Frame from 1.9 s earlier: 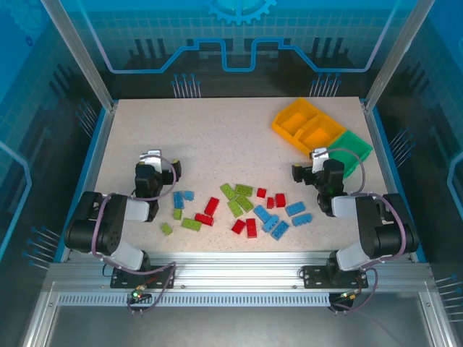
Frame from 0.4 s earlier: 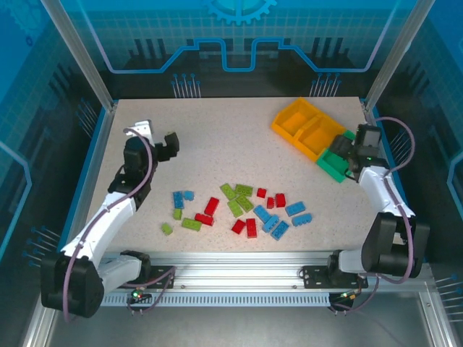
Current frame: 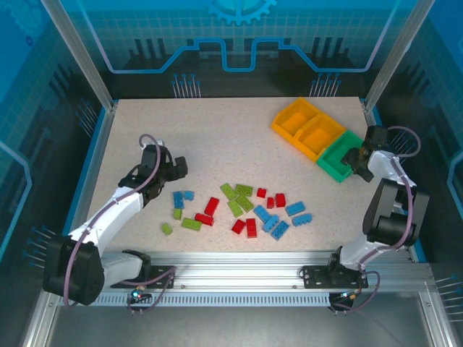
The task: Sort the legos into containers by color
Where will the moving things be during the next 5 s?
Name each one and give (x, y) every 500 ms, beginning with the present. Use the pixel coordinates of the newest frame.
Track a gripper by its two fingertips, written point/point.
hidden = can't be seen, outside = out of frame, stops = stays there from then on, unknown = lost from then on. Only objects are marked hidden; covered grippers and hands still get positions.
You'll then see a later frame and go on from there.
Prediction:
joined orange and green bins: (321, 138) (316, 135) (270, 138) (260, 140) (260, 140) (260, 140) (260, 140) (258, 141) (247, 145) (243, 147) (239, 149)
robot's left gripper: (154, 168)/(180, 163) (159, 184)/(184, 177) (164, 190)/(189, 184) (173, 192)/(197, 190) (179, 194)/(199, 193) (183, 194)/(200, 195) (187, 195)/(200, 195) (190, 192)/(199, 192) (195, 179)/(204, 179) (230, 152)/(239, 153) (258, 144)/(267, 145)
robot's right gripper: (348, 162)/(363, 173) (345, 162)/(349, 164) (313, 152)/(316, 153) (300, 149)/(308, 150) (304, 148)/(313, 149) (303, 148)/(312, 149) (303, 149)/(309, 150) (302, 149)/(307, 149) (287, 151)/(292, 151) (274, 155)/(292, 154) (296, 177)/(316, 183)

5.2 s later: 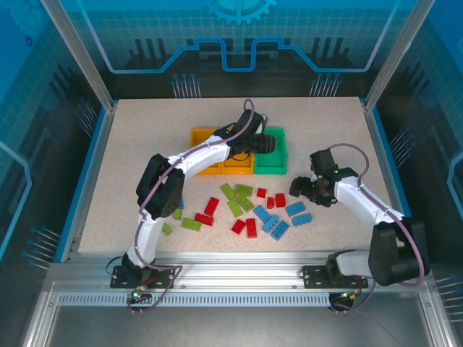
blue brick: (178, 200) (178, 200) (178, 200) (183, 194) (189, 188) (192, 184) hidden (271, 149) stops
robot's left gripper: (261, 145)/(272, 145) (251, 150)/(273, 151) (173, 185)/(198, 180) (167, 204)/(188, 199) (176, 200)/(185, 197) (219, 155)/(228, 155) (261, 145)/(270, 145) (256, 145)/(278, 144) (191, 160)/(214, 154) (163, 189)/(187, 179) (163, 192)/(186, 183)
robot's right gripper: (295, 192)/(315, 199) (293, 204)/(313, 211) (291, 198)/(311, 204) (291, 196)/(312, 202) (292, 196)/(313, 202) (285, 194)/(306, 198) (285, 194)/(306, 197) (274, 198)/(294, 197) (239, 207)/(254, 196) (239, 210)/(250, 200) (242, 207)/(249, 201)

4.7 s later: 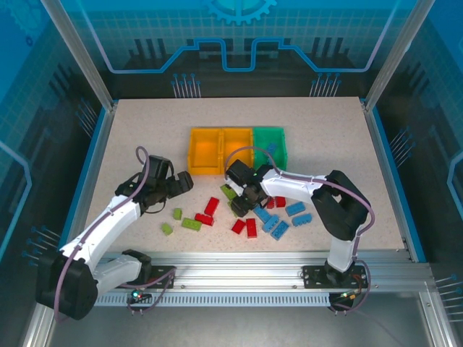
robot's left gripper: (163, 191)/(186, 182) (163, 192)/(186, 183) (162, 195)/(186, 186) (164, 201)/(188, 193) (168, 211)/(189, 204) (171, 217)/(187, 212) (175, 216)/(184, 213) (179, 209)/(185, 207) (211, 158)/(217, 157) (229, 148)/(239, 147) (216, 152)/(239, 148)
robot's right gripper: (240, 210)/(250, 201) (243, 205)/(249, 200) (237, 188)/(243, 184) (237, 152)/(244, 151) (232, 149)/(245, 147) (235, 146)/(252, 145) (260, 151)/(277, 151) (266, 160)/(283, 160) (257, 180)/(275, 180) (248, 189)/(268, 191) (239, 194)/(259, 196)

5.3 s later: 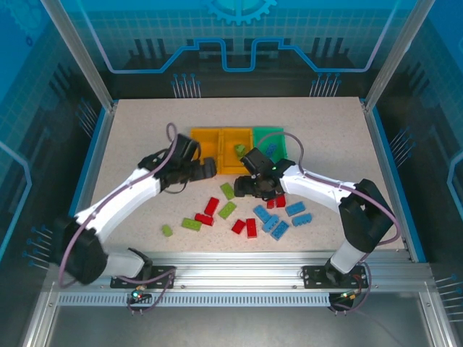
small lime green brick: (167, 231) (167, 231) hidden (168, 230) (172, 227) hidden hidden hidden (244, 160) stops
robot's left gripper: (185, 174)/(210, 169) (155, 230)/(180, 218) (154, 241)/(176, 229) (164, 232)/(175, 226) (168, 225)/(175, 222) (187, 171)/(194, 169) (214, 148)/(220, 146) (227, 148)/(233, 146) (232, 150)/(242, 148) (230, 151)/(245, 149) (229, 153)/(246, 150)
robot's right gripper: (240, 191)/(261, 192) (253, 177)/(274, 179) (269, 180)/(291, 183) (279, 181)/(301, 185) (287, 192)/(309, 196) (291, 202)/(313, 207) (296, 214)/(317, 221) (296, 217)/(316, 225) (296, 215)/(313, 223) (294, 212)/(312, 222) (297, 215)/(309, 223)

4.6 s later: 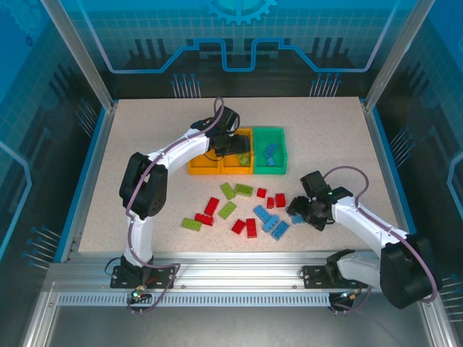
long blue brick: (302, 219) (303, 221) (301, 206) (288, 166) (270, 145) (263, 147) stops
long red brick: (211, 206) (211, 206) (211, 206) (211, 206) (211, 206) (211, 206) (211, 206) (211, 206) (209, 205) (203, 168) (202, 155)
robot's left gripper: (230, 152)/(246, 149) (229, 153)/(246, 150) (227, 154)/(246, 151) (218, 165)/(241, 162) (218, 181)/(242, 180) (210, 192)/(234, 193) (201, 201)/(220, 204) (201, 203)/(217, 205) (206, 203)/(214, 204) (200, 168)/(208, 167) (196, 153)/(205, 151)
robot's right gripper: (293, 212)/(311, 222) (298, 215)/(309, 222) (303, 212)/(308, 215) (283, 153)/(289, 155) (265, 137)/(271, 137) (259, 138)/(273, 139) (263, 139)/(283, 140) (274, 171)/(294, 172) (280, 181)/(300, 182) (276, 193)/(295, 193) (275, 199)/(291, 199)

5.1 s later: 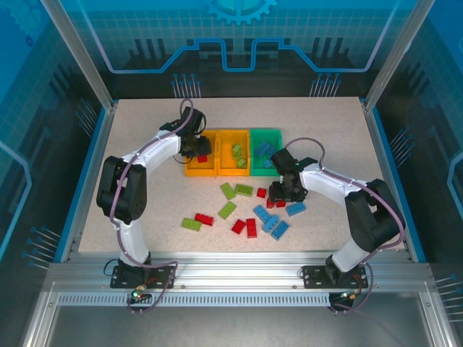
red brick: (280, 200) (276, 191) (264, 175) (222, 150) (208, 147) (200, 158) (198, 160) (198, 160) hidden (198, 160) (198, 160)
robot's left gripper: (197, 152)/(206, 151) (196, 152)/(212, 149) (189, 160)/(212, 153) (174, 182)/(198, 174) (188, 199)/(213, 198) (193, 210)/(217, 213) (193, 216)/(217, 222) (195, 218)/(213, 223) (197, 204)/(214, 208) (192, 160)/(208, 160) (196, 150)/(212, 149)
robot's right gripper: (275, 199)/(290, 199) (279, 200)/(288, 200) (261, 174)/(268, 175) (214, 148)/(220, 149) (204, 142)/(212, 144) (201, 143)/(214, 146) (216, 136)/(230, 140) (244, 141)/(258, 146) (258, 158)/(274, 162) (257, 187)/(274, 187) (260, 196)/(274, 195)

